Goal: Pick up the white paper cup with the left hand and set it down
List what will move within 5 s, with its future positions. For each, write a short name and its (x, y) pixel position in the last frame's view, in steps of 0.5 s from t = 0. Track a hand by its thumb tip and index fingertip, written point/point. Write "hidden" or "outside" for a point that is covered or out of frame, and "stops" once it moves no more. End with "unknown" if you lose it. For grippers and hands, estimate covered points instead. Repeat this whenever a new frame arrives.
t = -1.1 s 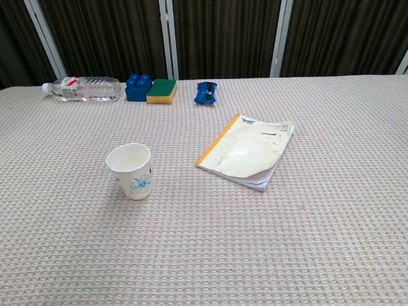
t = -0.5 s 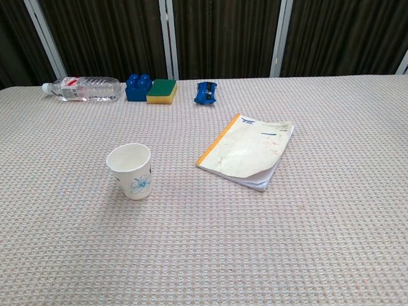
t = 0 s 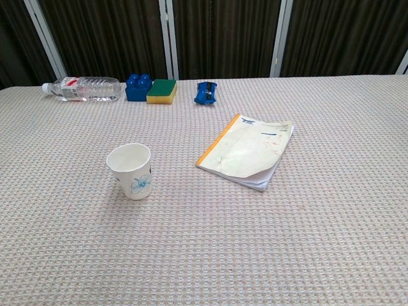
white paper cup: (131, 171) (131, 171) (132, 171) (135, 170) (140, 167) (137, 165) (118, 169) (109, 171) (105, 171) (102, 176) (126, 160)
left robot hand: outside (34, 154)/(57, 84) (86, 168)/(106, 115) (128, 179)/(143, 140) (138, 173)/(145, 143) (131, 175)/(139, 139) (110, 181)/(123, 142) (109, 182)/(122, 148) (115, 184)/(127, 153) (112, 191)/(121, 164) (138, 174)/(143, 145)

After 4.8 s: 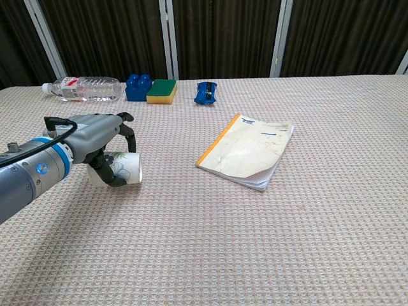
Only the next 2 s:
white paper cup: (113, 168) (144, 147) (142, 171) (125, 169) (123, 169)
left robot hand: (126, 183)/(133, 155) (157, 159)/(157, 129) (155, 184)/(156, 152) (123, 180)/(123, 141) (105, 183)/(94, 126)

